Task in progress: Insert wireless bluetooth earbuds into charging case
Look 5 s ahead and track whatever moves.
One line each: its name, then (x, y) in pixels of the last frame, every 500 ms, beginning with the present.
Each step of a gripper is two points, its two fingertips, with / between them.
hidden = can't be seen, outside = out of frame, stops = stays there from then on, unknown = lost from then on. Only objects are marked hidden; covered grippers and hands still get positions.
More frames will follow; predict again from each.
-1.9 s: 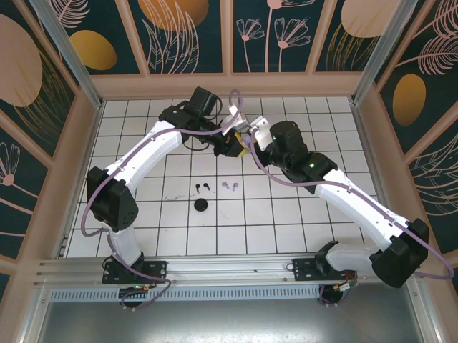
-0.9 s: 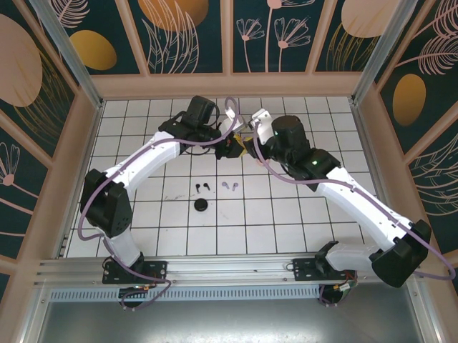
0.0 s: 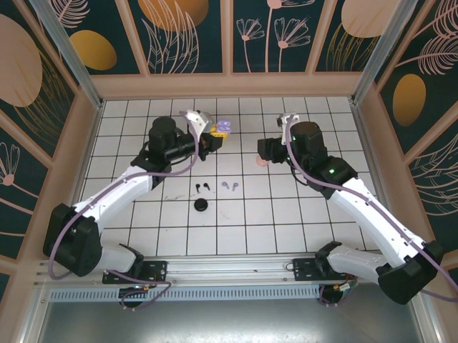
purple charging case: (223, 127) (203, 131) (185, 131) (182, 130) stops
robot's left gripper: (224, 129)/(226, 133) (205, 132)/(209, 135) (188, 131)/(192, 134) (184, 130)/(188, 132) stops
robot's right gripper: (260, 139)/(278, 134) (250, 154)/(266, 154) (232, 162)/(247, 160) (222, 178)/(233, 173) (219, 180)/(228, 175) (219, 184)/(226, 179) (219, 184)/(226, 179) stops

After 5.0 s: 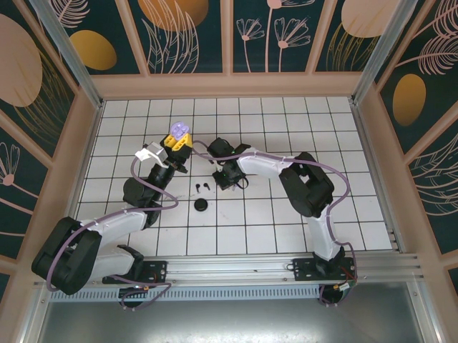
purple charging case: (179, 131) (180, 131) (182, 131) (193, 133) (203, 137) (216, 137) (221, 139) (223, 141) stops
robot's left gripper: (182, 131)/(187, 133) (183, 131)/(187, 133) (185, 131)/(190, 134) (196, 133)/(200, 137) (205, 138)/(209, 142) (221, 138)/(224, 142) (227, 141)/(231, 146) stops
robot's right gripper: (221, 182)/(224, 181) (220, 177)/(221, 176) (223, 166)/(224, 166) (237, 145)/(239, 144) (240, 126)/(242, 126) (228, 128)/(230, 126) (224, 134)/(226, 133) stops

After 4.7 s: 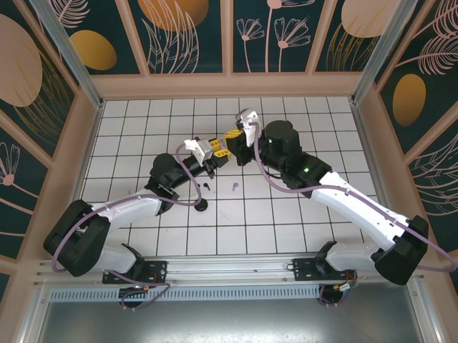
purple charging case: (224, 141) (224, 141) (225, 141) (225, 141) (225, 140) (225, 137) (222, 137) (215, 141) (206, 146) (200, 150) (195, 151)
purple earbud: (223, 140) (222, 141) (222, 142) (222, 143) (222, 142) hidden hidden (212, 141) (203, 146) (197, 150) (193, 151)
robot's left gripper: (229, 142)/(232, 147) (230, 143)/(233, 147) (230, 143)/(233, 147) (230, 143)/(233, 147) (229, 141)/(232, 145) (228, 138)/(231, 142) (227, 136)/(230, 141) (218, 141)/(222, 145) (208, 146)/(212, 150) (202, 150)/(207, 154) (198, 152)/(202, 155)
robot's right gripper: (225, 134)/(226, 133) (224, 137)/(225, 136) (223, 138)/(224, 137) (225, 138)/(226, 137) (222, 141)/(231, 134) (220, 131)/(236, 121) (220, 129)/(235, 119) (251, 123)/(268, 120) (254, 137)/(272, 139) (252, 152)/(268, 155) (241, 173)/(257, 176)

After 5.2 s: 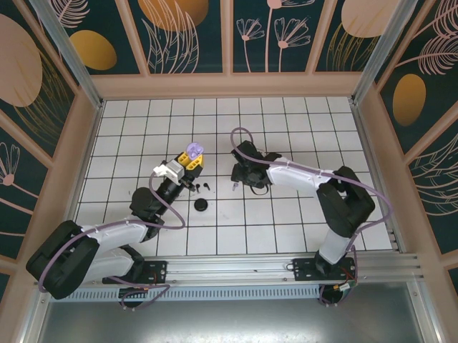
robot's right gripper: (236, 174)/(251, 177) (230, 175)/(241, 178) (229, 178)/(238, 180) (229, 180)/(237, 181) (229, 182)/(235, 182) (229, 183)/(235, 182) (226, 181)/(233, 180) (225, 183)/(235, 181) (227, 183)/(235, 183) (229, 183)/(233, 183) (233, 169)/(237, 169)

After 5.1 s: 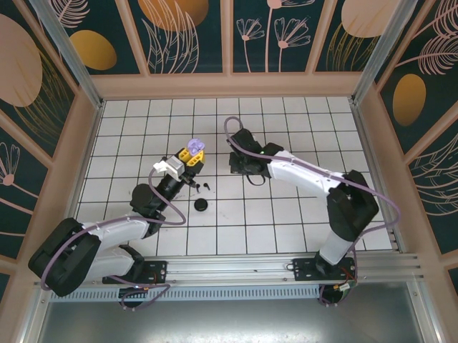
purple charging case: (195, 147) (204, 147) (213, 144) (217, 141) (218, 141) (218, 140) (218, 139) (217, 139) (217, 140) hidden hidden
purple earbud: (192, 146) (201, 146) (210, 144) (214, 141) (215, 141) (215, 140) (215, 139) (214, 139) (214, 140) hidden hidden
robot's left gripper: (197, 147)/(202, 150) (207, 148)/(211, 152) (215, 144)/(218, 148) (220, 141)/(223, 145) stops
robot's right gripper: (234, 162)/(238, 162) (237, 130)/(241, 130) (238, 116)/(242, 115) (227, 125)/(231, 124) (222, 127)/(226, 126) (220, 131)/(224, 130) (219, 131)/(223, 130) (219, 130)/(223, 129) (219, 131)/(222, 130) (218, 134)/(222, 133) (211, 132)/(226, 128)

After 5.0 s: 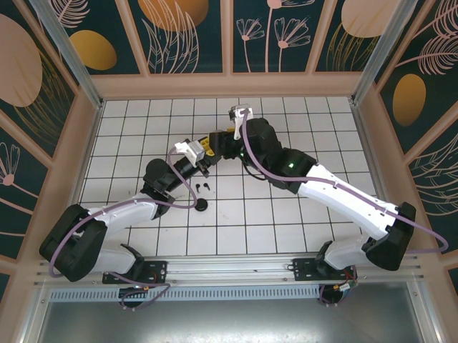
purple charging case: hidden hidden (223, 146) (227, 149) (237, 138) hidden hidden hidden hidden hidden hidden
robot's left gripper: (220, 139)/(224, 143) (222, 140)/(226, 145) (225, 145)/(228, 150) (227, 146)/(230, 150) (242, 138)/(245, 140) (249, 153)/(252, 152) (250, 160)/(253, 159) (250, 159)/(254, 158) (249, 161)/(256, 159) (238, 159)/(250, 157) (218, 132)/(232, 132)
robot's right gripper: (211, 132)/(226, 128) (222, 112)/(235, 110) (214, 125)/(218, 125) (234, 138)/(238, 137) (270, 151)/(283, 153) (274, 153)/(288, 156) (275, 151)/(288, 154) (273, 151)/(288, 153) (272, 150)/(287, 152) (272, 149)/(288, 152) (268, 149)/(292, 152)

